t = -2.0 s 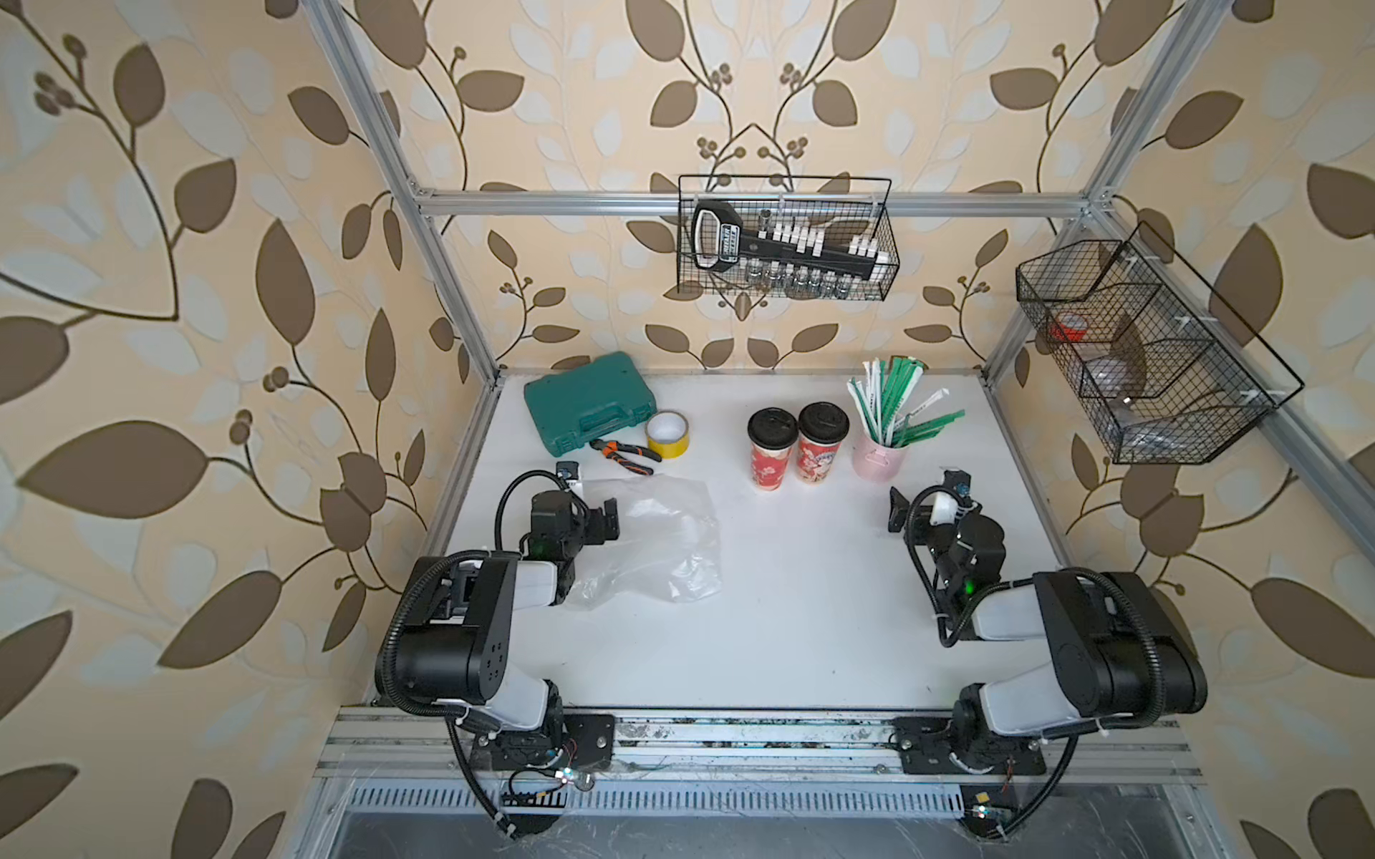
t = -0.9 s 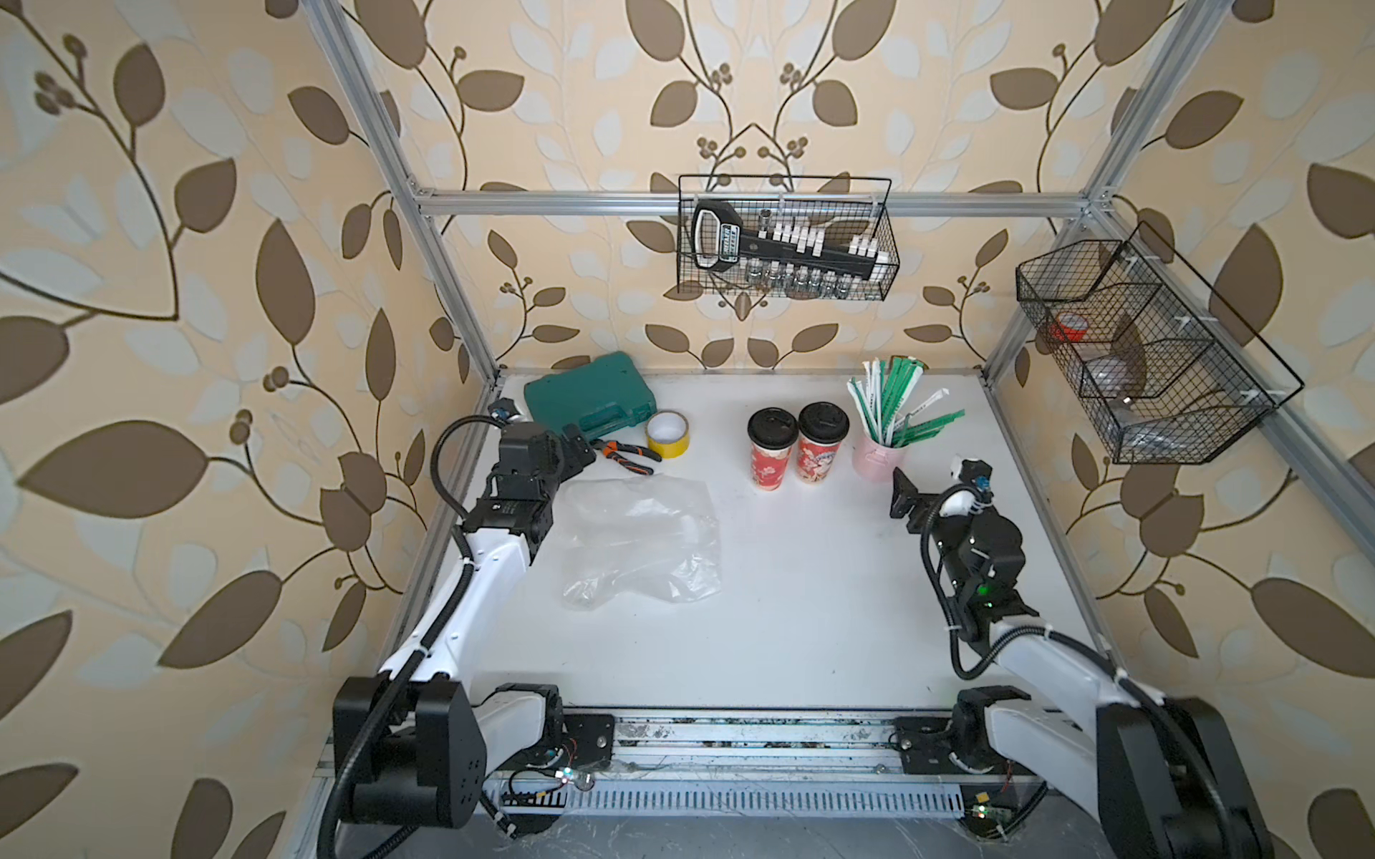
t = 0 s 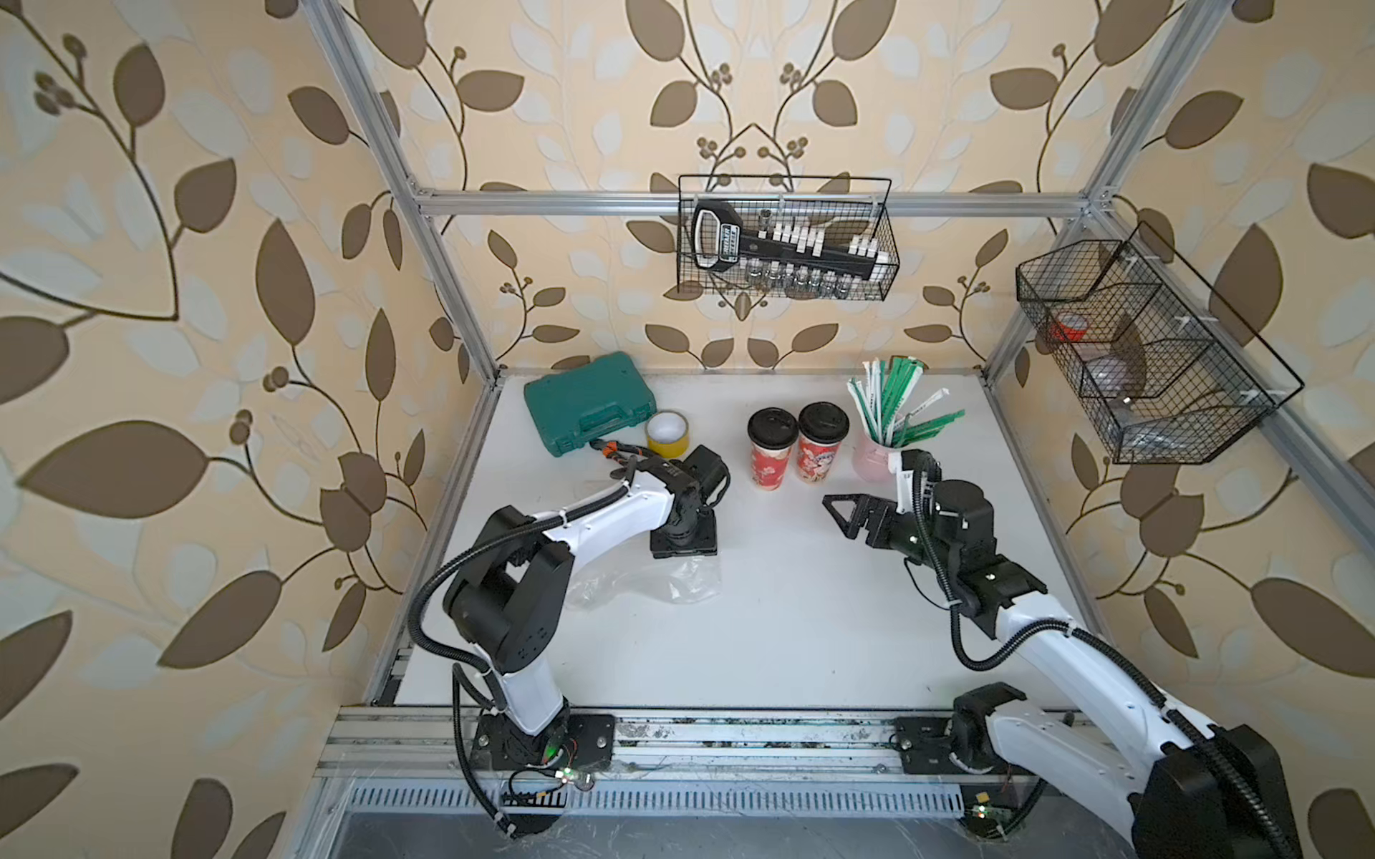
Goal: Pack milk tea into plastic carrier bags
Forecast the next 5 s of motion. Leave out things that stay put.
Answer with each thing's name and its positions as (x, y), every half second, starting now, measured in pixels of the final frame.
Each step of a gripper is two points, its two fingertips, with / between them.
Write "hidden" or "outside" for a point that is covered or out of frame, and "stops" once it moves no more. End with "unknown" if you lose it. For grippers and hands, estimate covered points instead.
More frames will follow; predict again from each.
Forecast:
clear plastic carrier bag: (640, 539) (640, 539) (645, 539) (668, 535) (702, 516) (705, 513) (696, 525) (696, 515) (722, 494) (728, 479) (726, 497)
left gripper: (653, 552)/(715, 550) (675, 528)/(728, 528) (685, 533)/(724, 533) (704, 505)/(711, 506) (722, 470)/(722, 477) (705, 463)/(705, 469) (706, 470)/(706, 476) (702, 468)/(702, 475) (705, 462)/(705, 468) (690, 479)/(690, 483) (690, 485)/(690, 489)
right gripper: (823, 498)/(849, 537) (819, 509)/(844, 545) (816, 511)/(844, 550) (804, 511)/(834, 546) (770, 492)/(807, 522) (752, 491)/(790, 523) (737, 486)/(771, 516) (739, 475)/(752, 487) (767, 447)/(771, 455) (776, 445)/(780, 453) (764, 451)/(771, 464)

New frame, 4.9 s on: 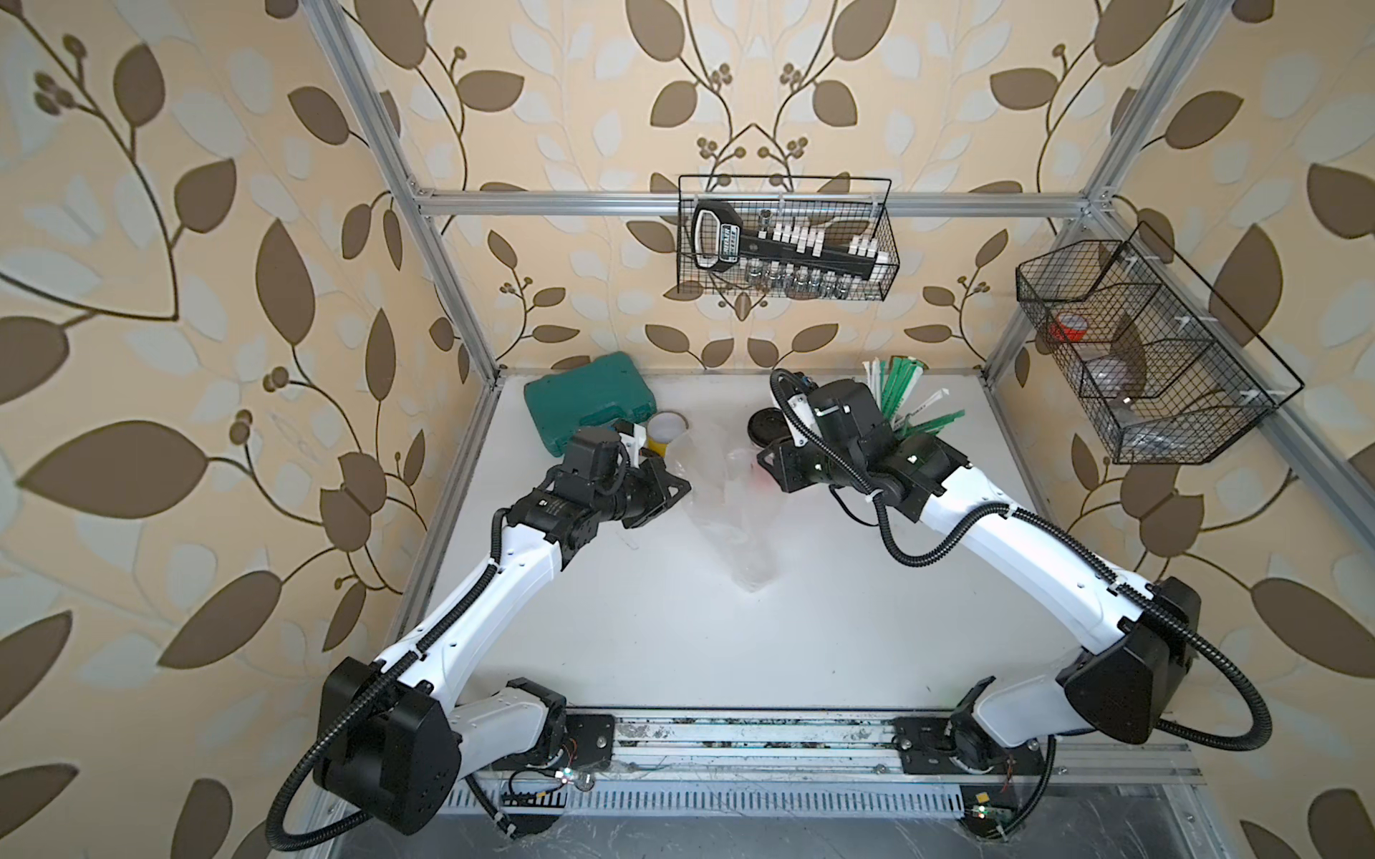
right gripper: (758, 455)/(765, 466) (803, 423)/(807, 449) (820, 408)/(823, 440) (812, 409)/(815, 442) (807, 411)/(812, 443) stops

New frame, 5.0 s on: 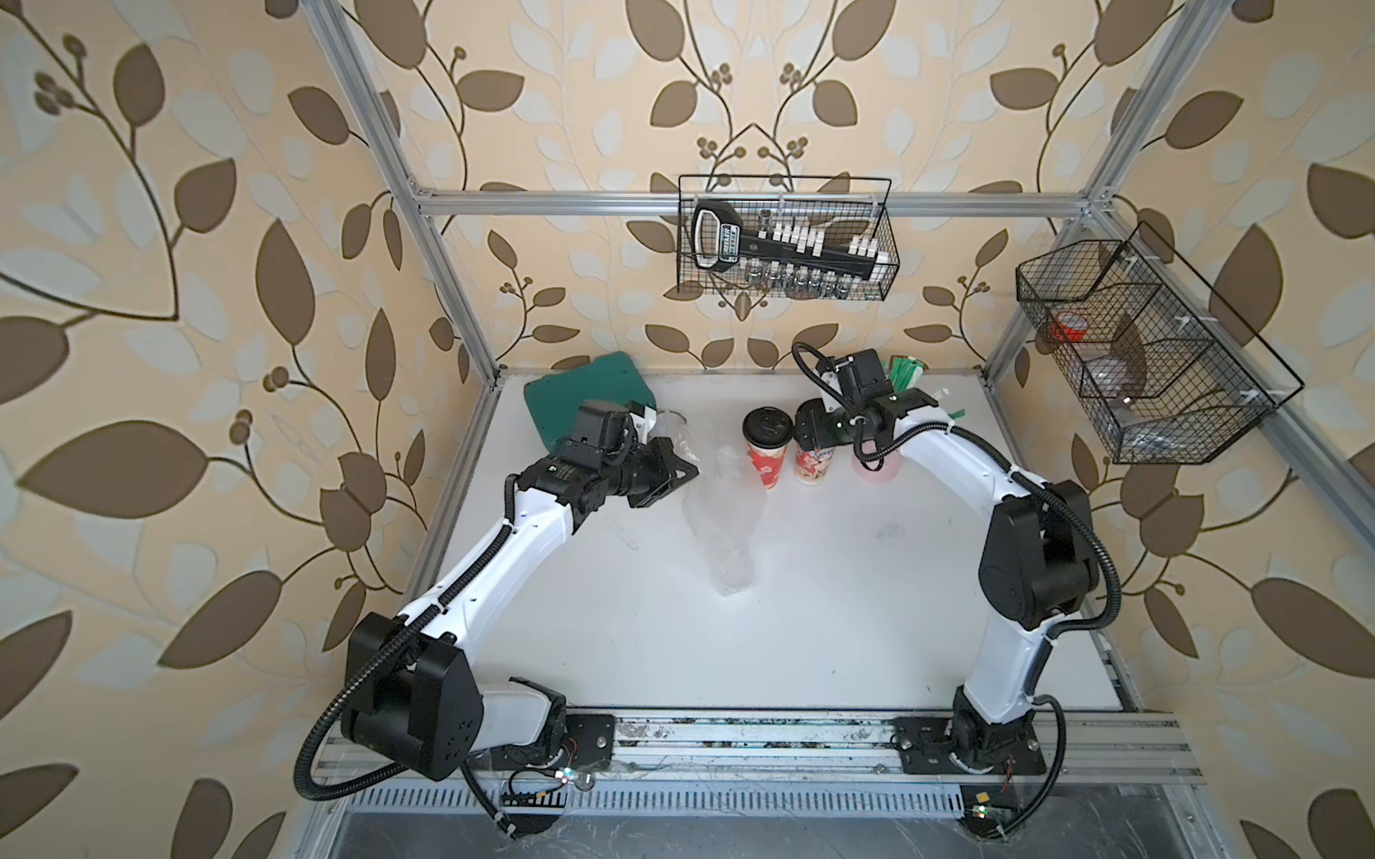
clear plastic carrier bag: (718, 509) (718, 507) (716, 507) (710, 505) (709, 505) (703, 505) (691, 506) stops
red milk tea cup with black lid: (816, 438) (834, 410) (751, 430) (745, 446) (741, 471) (742, 470) (727, 480) (720, 490) (722, 492) (713, 498) (712, 486)
right gripper: (799, 419)/(806, 449) (816, 395)/(823, 429) (756, 417)/(742, 455) (750, 429)/(731, 465) (750, 454)/(731, 490) (748, 454)/(729, 489) (733, 463)/(714, 496) (728, 470)/(709, 503) (730, 472)/(711, 505) (718, 479)/(700, 509) (718, 466)/(700, 498)

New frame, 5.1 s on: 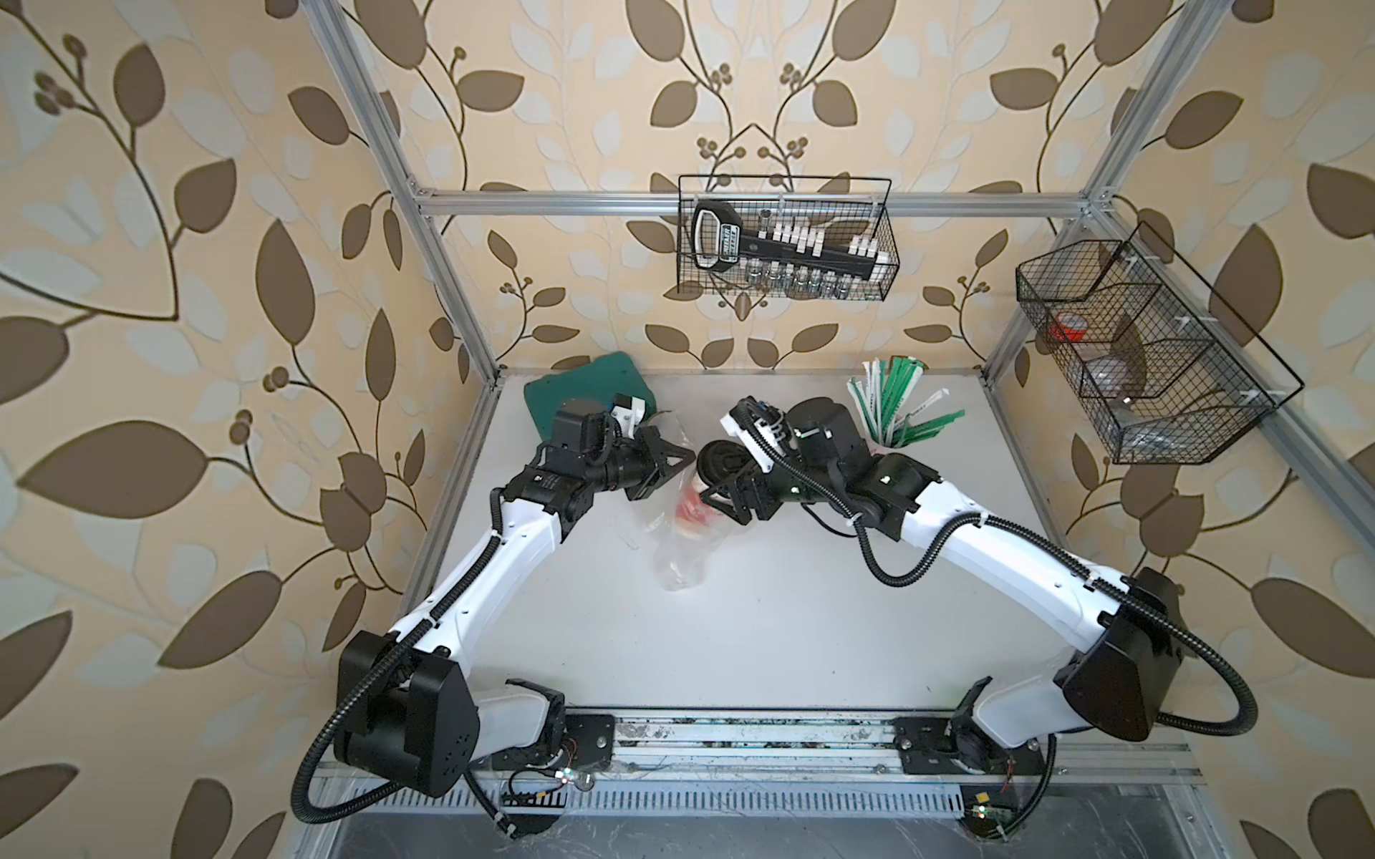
clear plastic carrier bag: (681, 507) (670, 515) (681, 500) (705, 477) (664, 485) (657, 487) (677, 490) (687, 487) (666, 503) (666, 494) (685, 479)
red milk tea cup with black lid: (711, 483) (692, 507) (698, 505) (735, 479) (700, 487) (685, 498) (718, 479) (722, 474) (690, 498) (694, 490) (711, 475)
left gripper: (694, 453)/(694, 457) (690, 457)/(690, 462) (685, 449)/(685, 453) (685, 447)/(685, 451) (668, 464)/(668, 468) (660, 472)/(660, 477) (662, 460)/(662, 464) (674, 455)/(674, 460) (666, 472)/(666, 477) (666, 472)/(666, 477) (668, 460)/(668, 466)

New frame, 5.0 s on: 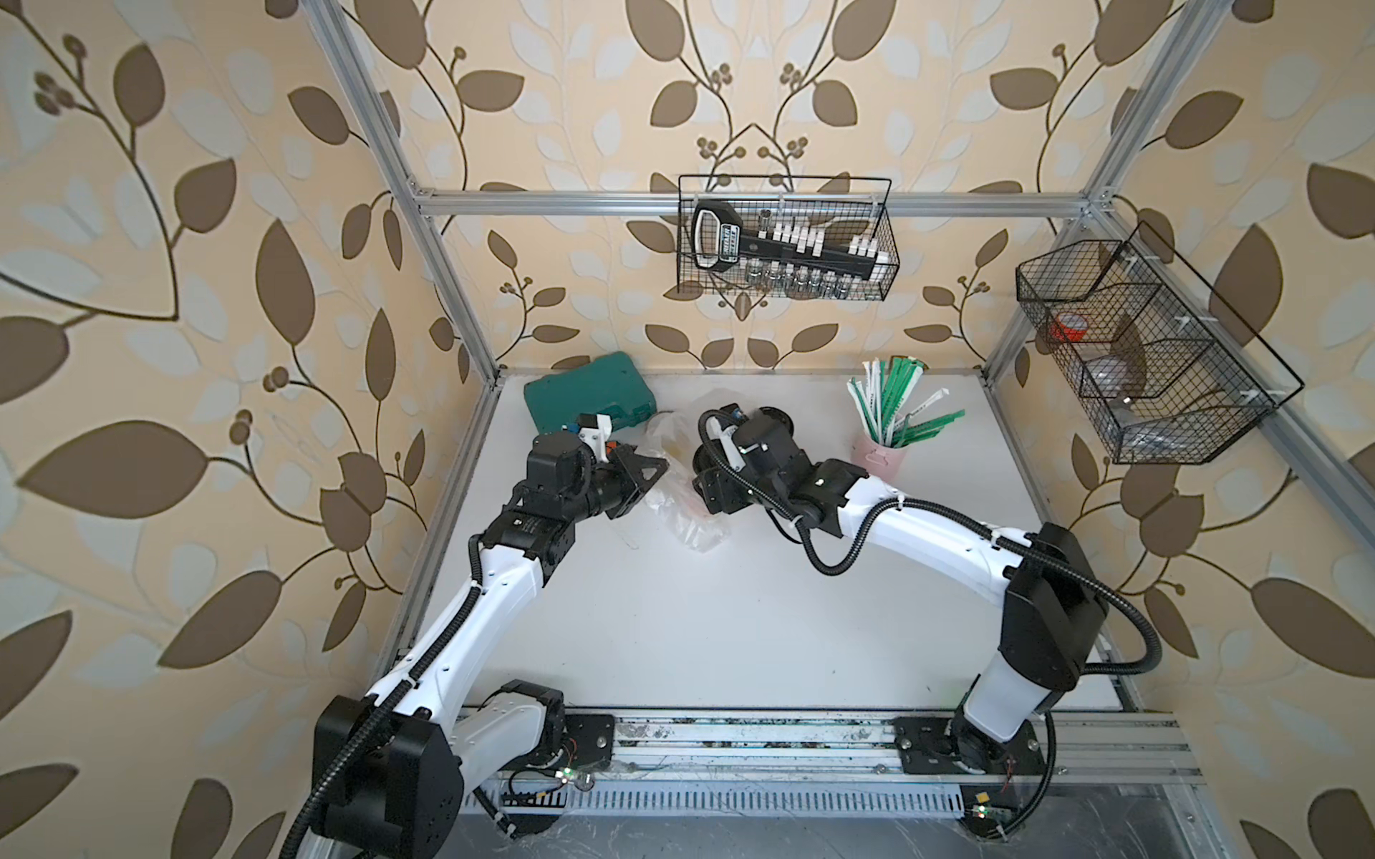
clear plastic carrier bag: (685, 479) (668, 485) (655, 495) (638, 518) (642, 523) (646, 518) (656, 512) (667, 505) (664, 496) (664, 500) (666, 509)
red milk tea cup with black lid: (711, 475) (694, 485) (684, 493) (677, 500) (677, 502) (677, 504) (678, 501) (679, 496) (681, 503) (681, 511) (679, 518)
left gripper: (668, 460)/(668, 466) (668, 457)/(651, 481) (587, 471)/(613, 504) (545, 490)/(574, 515) (556, 509)/(567, 537) (574, 529)/(564, 562) (604, 532)/(591, 559) (636, 531)/(625, 548) (636, 524)/(627, 537) (612, 466)/(599, 511) (587, 445)/(599, 468)
right gripper: (711, 457)/(694, 483) (696, 466)/(679, 494) (686, 474)/(669, 504) (679, 483)/(662, 513) (679, 485)/(662, 515) (679, 487)/(662, 517) (681, 483)/(664, 513) (683, 477)/(666, 507) (687, 485)/(670, 515) (683, 496)/(666, 526) (679, 503)/(664, 533)

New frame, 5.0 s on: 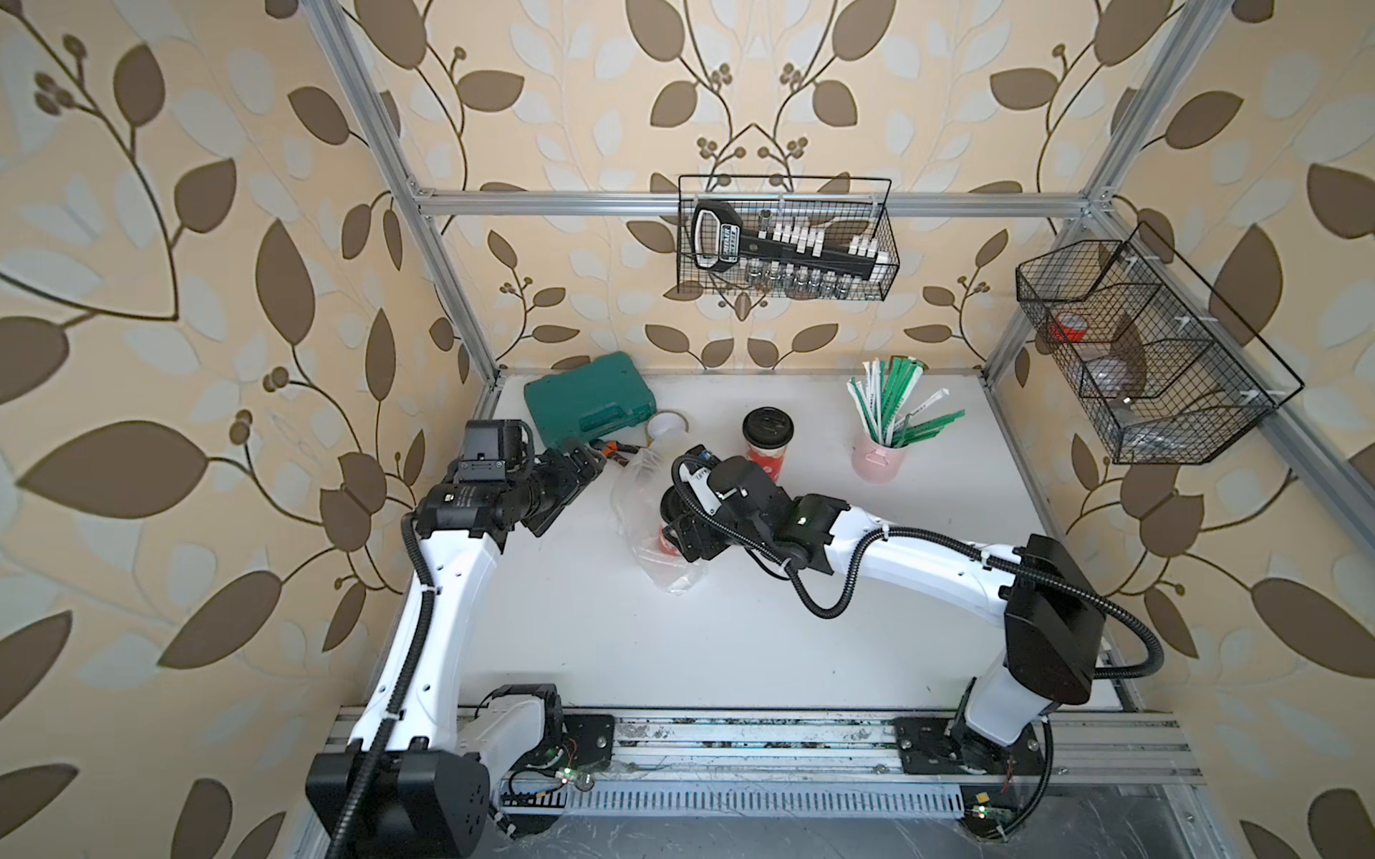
clear plastic carrier bag: (666, 509) (666, 518) (655, 505) (642, 492) (651, 475) (652, 474) (658, 461) (660, 473) (641, 485) stops
red milk tea cup with black lid: (679, 518) (670, 524) (662, 510) (656, 491) (666, 466) (664, 472) (679, 470) (690, 473) (671, 485) stops
left gripper: (587, 445)/(599, 468) (604, 464)/(627, 494) (621, 463)/(630, 487) (642, 439)/(642, 446) (649, 427)/(649, 434) (654, 421)/(654, 425) (646, 429)/(646, 434) (637, 470)/(637, 474) (622, 490)/(622, 494) stops
right gripper: (679, 503)/(664, 533) (670, 505)/(653, 535) (663, 493)/(645, 522) (662, 474)/(645, 502) (673, 447)/(655, 475) (674, 450)/(656, 478) (683, 447)/(666, 475) (694, 453)/(677, 481) (672, 465)/(657, 492) stops

